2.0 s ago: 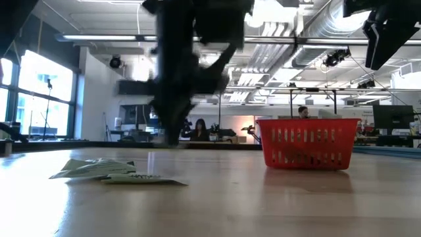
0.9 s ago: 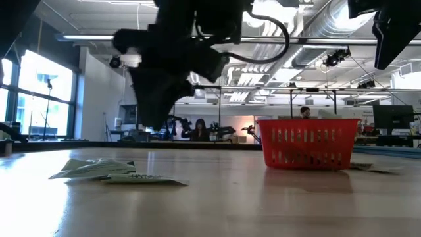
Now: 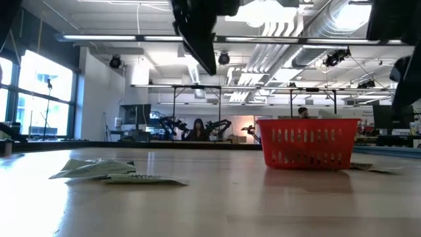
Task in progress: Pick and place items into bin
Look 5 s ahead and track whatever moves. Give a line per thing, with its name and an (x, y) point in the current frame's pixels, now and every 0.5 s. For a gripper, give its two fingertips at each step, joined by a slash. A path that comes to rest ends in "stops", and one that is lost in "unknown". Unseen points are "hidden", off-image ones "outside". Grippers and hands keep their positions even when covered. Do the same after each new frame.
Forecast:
red plastic basket: (307, 144) (307, 144) (307, 144) (305, 144) (314, 138) (302, 144) (304, 144) (309, 144) stops
white printed packet: (374, 168) (374, 168) (357, 164) (368, 130) hidden hidden hidden hidden hidden hidden hidden
white printed packet: (100, 162) (100, 162) (100, 162) (100, 162) (100, 162) (100, 162) (100, 162) (100, 162) (100, 162) (100, 162) (175, 113)
robot's left gripper: (213, 77)/(214, 73) (177, 81)/(177, 79) (140, 107)/(139, 108) (115, 133)/(114, 136) (122, 137)/(123, 138) (124, 137)/(125, 138) (127, 137)/(128, 138) (129, 137)/(130, 138) (115, 138)/(110, 134) (117, 135)/(84, 140) (116, 170)/(98, 172)
robot's right gripper: (412, 84)/(397, 109) (391, 168)/(376, 166) (366, 182)/(363, 178) (364, 134)/(364, 134) (310, 122)/(310, 122) (284, 113)/(284, 117) (301, 144)/(299, 148) (287, 149)/(284, 151) (282, 95)/(279, 96) (336, 61)/(330, 61) (358, 71)/(352, 70)

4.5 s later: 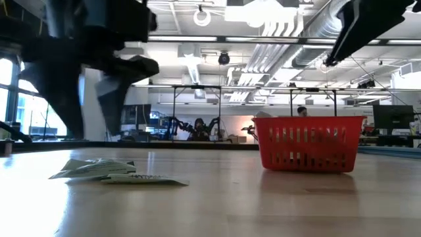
white printed packet: (100, 162) (175, 113) (249, 64) (299, 112) hidden hidden hidden hidden hidden hidden hidden
white printed packet: (93, 170) (93, 170) (93, 170) (93, 170) (93, 170) (109, 168) (227, 78) (283, 86) hidden hidden hidden
robot's left gripper: (117, 135)/(84, 140) (116, 170)/(98, 172) (252, 61)/(252, 61) (274, 87)/(280, 80) (117, 110)/(73, 88) (117, 179)/(103, 183) (232, 88)/(232, 88) (286, 85)/(287, 83) (283, 24)/outside (227, 11)/outside (178, 65)/outside
robot's right gripper: (336, 61)/(330, 61) (358, 71)/(352, 70) (394, 67)/(386, 67) (393, 68)/(386, 67) (378, 67)/(372, 64) (371, 69)/(367, 65) (375, 72)/(372, 68) (370, 70)/(368, 66) stops

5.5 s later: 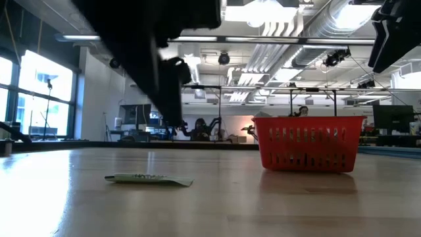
red plastic basket: (309, 144) (309, 144) (309, 144) (309, 144) (309, 144) (309, 144) (222, 140) stops
white printed packet: (149, 179) (151, 179) (215, 144) (279, 108) hidden hidden hidden hidden hidden hidden hidden
robot's left gripper: (177, 124)/(150, 88) (161, 183)/(138, 193) (196, 158)/(195, 158) (283, 106)/(286, 104) (235, 92)/(243, 81) (194, 134)/(199, 131) (162, 93)/(166, 91) (189, 18)/(193, 10) (178, 45)/(181, 34) (179, 28)/(177, 15) (156, 30)/(152, 19)
robot's right gripper: (376, 72)/(370, 66) (375, 72)/(370, 66) (385, 73)/(378, 66) (387, 72)/(381, 66) (403, 102)/(390, 102) (364, 145)/(359, 153) (264, 132)/(269, 135) (293, 58)/(293, 69) (351, 26)/(355, 48) (348, 7)/(342, 33) (350, 17)/(338, 46)

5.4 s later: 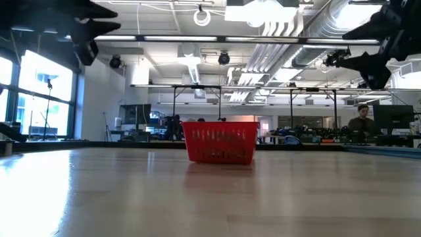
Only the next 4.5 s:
robot's left gripper: (123, 26)/(120, 15) (111, 33)/(106, 22) (109, 28)/(103, 17) (110, 39)/(106, 28) (104, 30)/(97, 21) (104, 37)/(97, 29) (104, 41)/(97, 33) stops
robot's right gripper: (343, 36)/(336, 60) (345, 47)/(339, 71) (350, 15)/(337, 43) outside/(338, 11) outside/(343, 23) (336, 29)/(324, 47) stops

